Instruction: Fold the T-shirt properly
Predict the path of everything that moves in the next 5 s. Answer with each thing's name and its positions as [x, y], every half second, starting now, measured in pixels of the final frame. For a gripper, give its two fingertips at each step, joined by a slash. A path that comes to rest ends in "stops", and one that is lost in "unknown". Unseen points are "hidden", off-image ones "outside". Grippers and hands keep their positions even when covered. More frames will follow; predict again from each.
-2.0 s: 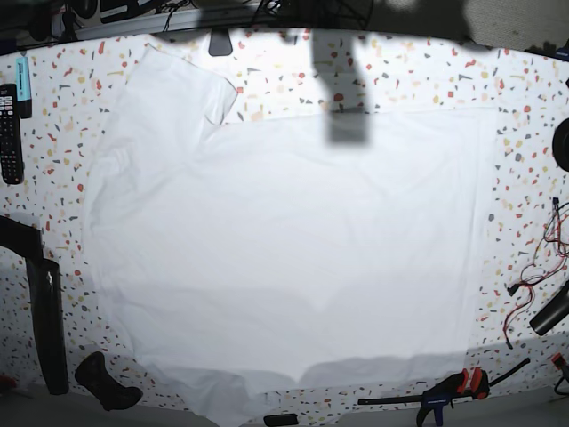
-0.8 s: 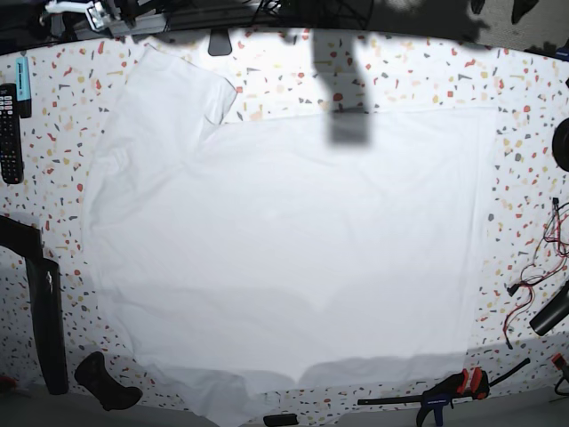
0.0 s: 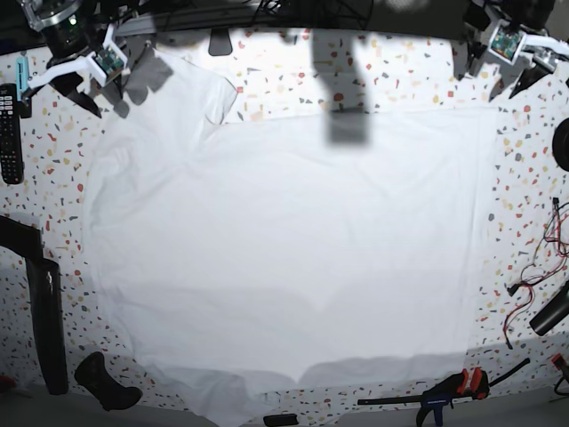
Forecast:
robot's left gripper: [504, 93]/[470, 71] [479, 115]/[454, 84] [467, 112]/[451, 82] [469, 123]/[458, 97] [473, 115]/[472, 114] [456, 128]/[456, 127] stops
robot's right gripper: [133, 99]/[117, 115] [152, 67]/[129, 103] [179, 47]/[156, 83] [179, 47]/[155, 83] [184, 34]/[163, 71] [188, 26]/[173, 63] [216, 20]/[201, 57] [229, 28]/[212, 68] [204, 45]/[189, 82] [195, 48]/[181, 85] [192, 50]/[180, 87]

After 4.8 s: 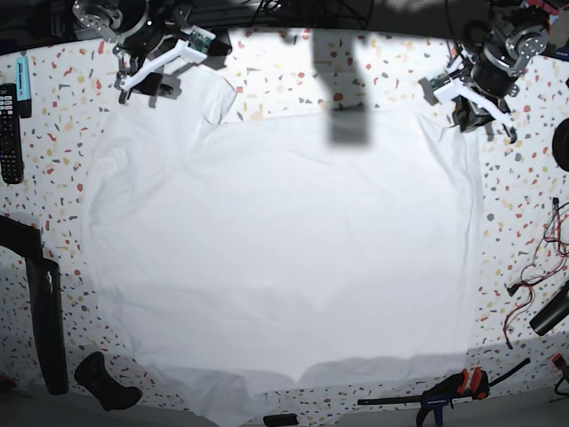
white T-shirt: [276, 243] [276, 243] [276, 246] [276, 251] [277, 257] [278, 263] [279, 270] [279, 279] [280, 292] [281, 297] [281, 297]
robot's left gripper: [459, 128]/[459, 127] [459, 128]/[459, 127] [460, 128]/[459, 127] [460, 128]/[459, 127] [463, 132]/[462, 131] [490, 165]/[489, 164] [488, 211]/[487, 210] [475, 224]/[474, 223] [484, 257]/[483, 256] [488, 263]/[487, 263] [488, 263]/[487, 262]
robot's right gripper: [192, 50]/[180, 87] [186, 50]/[175, 86] [161, 72]/[158, 84] [159, 87]/[159, 87] [146, 126]/[146, 126] [154, 190]/[154, 191] [147, 240]/[146, 241] [144, 275]/[143, 275] [163, 334]/[162, 334] [173, 340]/[173, 341] [186, 360]/[160, 377]

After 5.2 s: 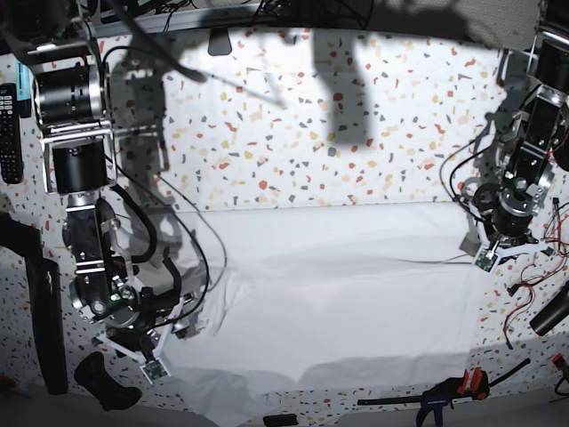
robot's left gripper: [488, 263]/[487, 262] [488, 263]/[487, 263] [488, 263]/[487, 263] [488, 263]/[487, 263] [488, 263]/[487, 263] [488, 263]/[487, 263] [490, 278]/[480, 269] [498, 283]/[481, 275] [434, 285]/[419, 280] [444, 283]/[429, 283] [424, 236]/[409, 233]
robot's right gripper: [191, 346]/[165, 360] [215, 300]/[192, 314] [242, 311]/[218, 323] [246, 310]/[221, 321] [251, 343]/[225, 354] [252, 348]/[225, 359] [252, 348]/[225, 359] [253, 345]/[226, 357] [198, 338]/[171, 340] [182, 279]/[157, 285] [189, 277]/[164, 283]

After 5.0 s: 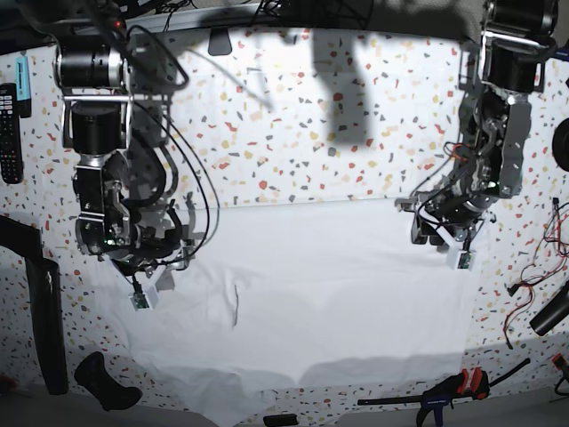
white T-shirt: [282, 295] [282, 294] [283, 288] [283, 282] [284, 275] [285, 264] [286, 253] [286, 241] [283, 226] [278, 209] [276, 198]
robot's left gripper: [424, 236]/[409, 233] [427, 218]/[412, 215] [430, 194]/[414, 189] [444, 236]/[428, 231] [450, 221]/[436, 216] [449, 192]/[435, 187] [440, 164]/[426, 158] [439, 157]/[424, 150] [433, 133]/[418, 125] [432, 119]/[417, 111] [433, 96]/[417, 87]
robot's right gripper: [189, 277]/[164, 283] [208, 253]/[185, 260] [215, 218]/[192, 230] [217, 211]/[193, 222] [216, 207]/[192, 220] [221, 186]/[196, 200] [221, 160]/[197, 174] [214, 137]/[189, 152] [191, 121]/[165, 136] [189, 90]/[164, 106] [179, 72]/[153, 89]

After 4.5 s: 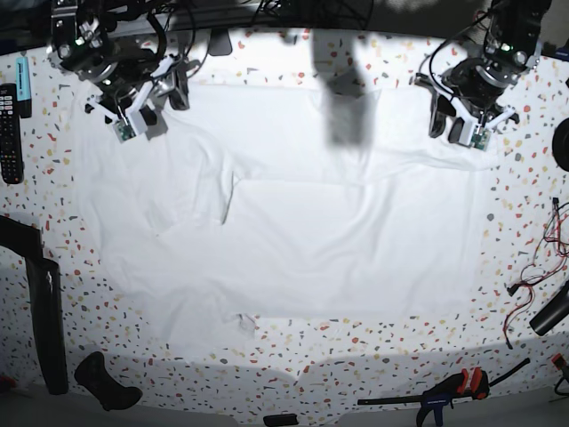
white T-shirt: [278, 209] [276, 198] [273, 187] [269, 174] [267, 170] [267, 169] [269, 165] stops
robot's left gripper: [432, 119]/[417, 111] [433, 96]/[417, 87] [433, 95]/[417, 86] [433, 81]/[418, 73] [434, 80]/[419, 71] [434, 82]/[419, 72] [455, 114]/[438, 104] [457, 193]/[440, 185] [474, 281]/[455, 277] [477, 265]/[461, 269] [459, 267]/[445, 271]
robot's right gripper: [189, 90]/[164, 106] [179, 72]/[153, 89] [175, 64]/[149, 80] [158, 62]/[132, 78] [142, 60]/[116, 73] [152, 113]/[124, 129] [155, 126]/[127, 141] [160, 143]/[131, 157] [159, 151]/[130, 165] [159, 144]/[130, 158] [159, 144]/[130, 159]

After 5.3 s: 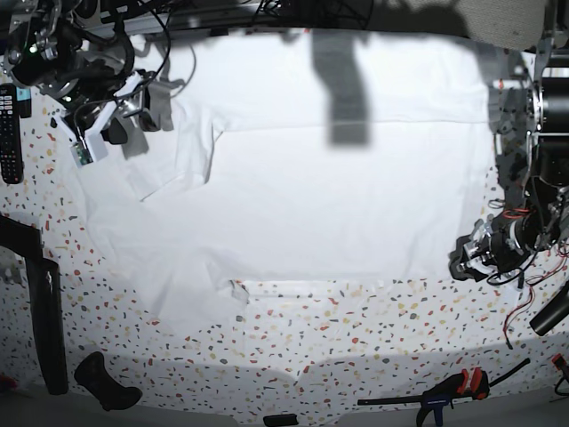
white T-shirt: [269, 165] [269, 165] [269, 165] [269, 165] [269, 165] [269, 165] [267, 169] [267, 174] [269, 170] [271, 147] [271, 137]
robot's left gripper: [458, 263]/[443, 267] [451, 262]/[450, 263] [452, 266]/[451, 266] [451, 264]/[450, 264] [451, 264]/[450, 264] [451, 264]/[450, 264] [449, 280]/[448, 281] [439, 287]/[438, 287] [462, 263]/[461, 262] [476, 213]/[475, 212] [486, 180]/[485, 179]
robot's right gripper: [159, 144]/[130, 159] [159, 148]/[130, 163] [141, 259]/[109, 267] [112, 302]/[86, 301] [138, 272]/[114, 277] [126, 263]/[124, 263] [124, 275]/[123, 276] [137, 287]/[136, 287] [117, 267]/[116, 268] [109, 214]/[107, 215] [108, 205]/[107, 206]

